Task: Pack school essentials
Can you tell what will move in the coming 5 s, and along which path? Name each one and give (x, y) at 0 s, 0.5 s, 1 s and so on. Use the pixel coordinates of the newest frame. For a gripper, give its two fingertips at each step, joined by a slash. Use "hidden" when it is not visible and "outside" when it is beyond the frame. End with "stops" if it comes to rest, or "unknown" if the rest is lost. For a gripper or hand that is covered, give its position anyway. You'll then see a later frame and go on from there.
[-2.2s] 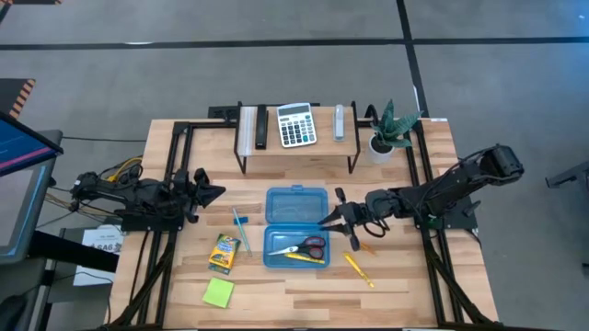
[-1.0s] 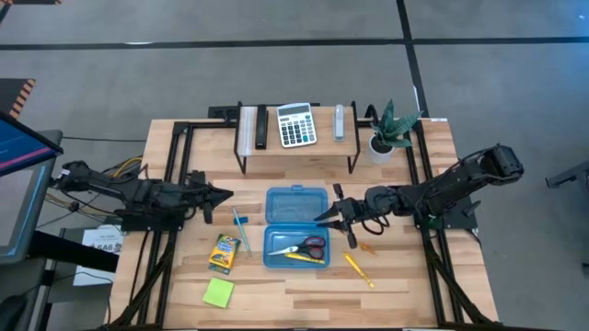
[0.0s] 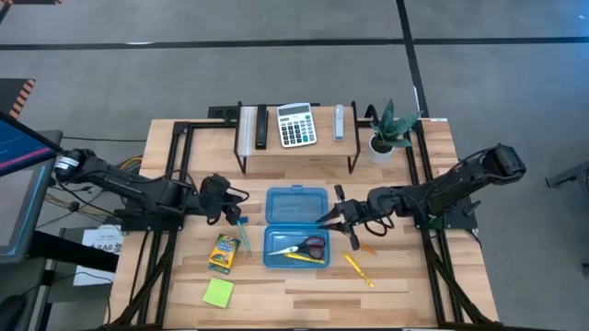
teal pencil: (242, 232) (242, 232) (242, 232) (242, 232) (242, 232) (240, 231) (239, 227) (262, 219) (286, 229) (294, 242) (296, 240)
yellow crayon box: (224, 254) (224, 254) (224, 254) (224, 254) (224, 254) (224, 254) (207, 254) stops
robot's left gripper: (242, 197)/(242, 197) (239, 202)/(243, 205) (230, 207)/(236, 210) (229, 211)/(235, 213) (234, 213)/(240, 215) (238, 210)/(242, 211) (250, 205)/(250, 205) (275, 196)/(275, 196) (299, 219)/(299, 219) (317, 234)/(317, 234) (313, 230)/(313, 240)
robot's right gripper: (318, 228)/(316, 222) (319, 228)/(317, 221) (319, 228)/(317, 222) (319, 228)/(317, 222) (319, 228)/(317, 222) (319, 228)/(317, 222) (319, 229)/(317, 222) (321, 230)/(320, 224) (346, 229)/(343, 223) (351, 235)/(348, 228) (351, 234)/(348, 228)

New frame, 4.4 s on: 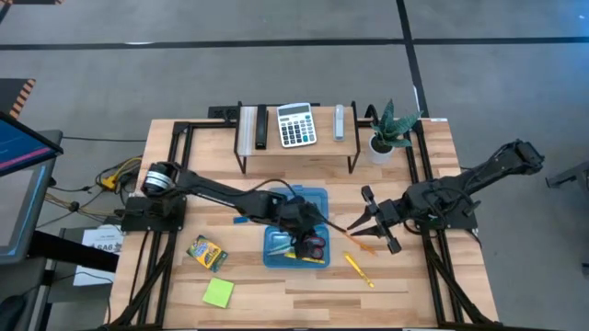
orange pencil: (353, 239) (353, 239) (353, 239) (353, 239) (353, 239) (353, 239) (353, 239) (353, 239) (354, 238) (355, 233) (360, 228)
robot's left gripper: (315, 233)/(315, 233) (313, 232)/(313, 240) (301, 227)/(301, 238) (298, 224)/(297, 236) (310, 231)/(308, 244) (306, 234)/(306, 247) (278, 217)/(280, 231) (270, 218)/(272, 232) stops
robot's right gripper: (351, 235)/(348, 228) (351, 234)/(348, 227) (351, 234)/(348, 228) (351, 235)/(348, 228) (351, 235)/(348, 228) (353, 234)/(351, 229) (351, 244)/(350, 238) (345, 237)/(346, 231) (332, 227)/(333, 222) (335, 226)/(336, 221) (341, 222)/(341, 222)

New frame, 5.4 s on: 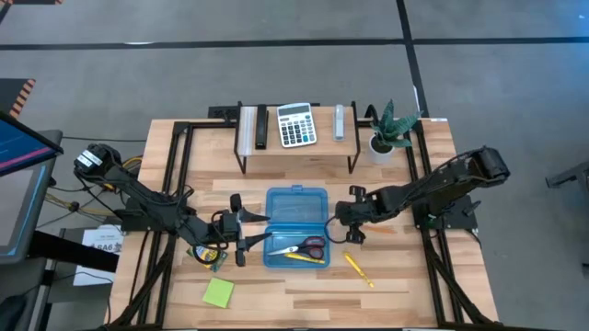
robot's right gripper: (343, 218)/(343, 218) (345, 226)/(345, 221) (348, 230)/(348, 223) (349, 224)/(349, 224) (347, 223)/(347, 223) (345, 224)/(345, 222) (345, 229)/(345, 223) (345, 229)/(345, 223) (345, 226)/(345, 226) (342, 225)/(342, 225) (335, 224)/(335, 224)

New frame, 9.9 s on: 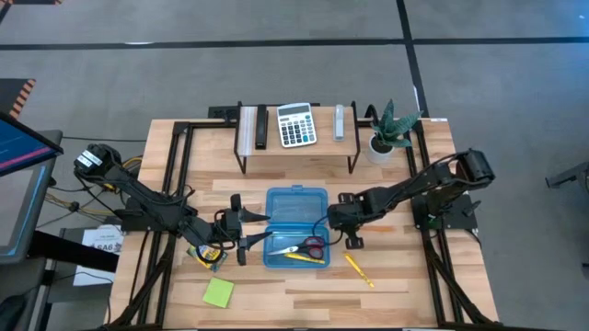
orange pencil: (365, 227) (356, 224) (322, 235) (299, 243) (300, 239) stops
robot's left gripper: (270, 219)/(272, 232) (270, 219)/(272, 232) (269, 220)/(271, 233) (256, 223)/(258, 236) (256, 223)/(258, 236) (256, 223)/(258, 237) (256, 223)/(258, 236) (258, 220)/(260, 233) (260, 214)/(262, 228) (261, 217)/(263, 230) (256, 219)/(259, 231)
robot's right gripper: (341, 228)/(341, 228) (332, 224)/(332, 224) (298, 237)/(298, 237) (278, 248)/(278, 248) (278, 248)/(275, 240) (289, 247)/(286, 238) (315, 243)/(311, 234) (318, 241)/(314, 232) stops

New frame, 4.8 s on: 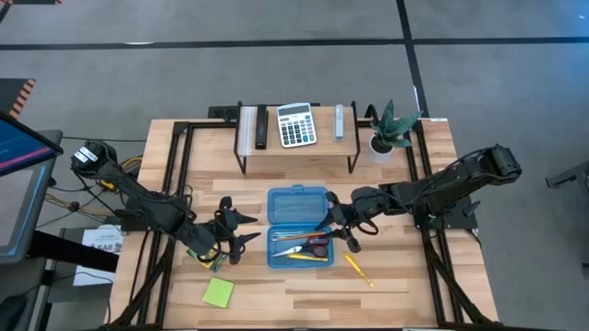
small blue eraser: (240, 220) (240, 220) (240, 220) (240, 220) (240, 220) (240, 220) hidden hidden hidden hidden (281, 238)
robot's left gripper: (258, 220)/(261, 232) (256, 220)/(258, 231) (251, 210)/(256, 220) (249, 211)/(253, 221) (242, 213)/(245, 223) (241, 208)/(246, 218) (240, 208)/(244, 219) (240, 211)/(244, 223) (242, 216)/(243, 221) (251, 215)/(251, 215) (285, 242)/(285, 242)
robot's right gripper: (319, 239)/(315, 230) (319, 239)/(315, 230) (320, 239)/(316, 230) (321, 239)/(317, 230) (324, 240)/(321, 232) (327, 240)/(323, 232) (327, 240)/(324, 232) (327, 240)/(323, 232) (327, 240)/(324, 232) (335, 235)/(331, 228) (338, 233)/(335, 225)

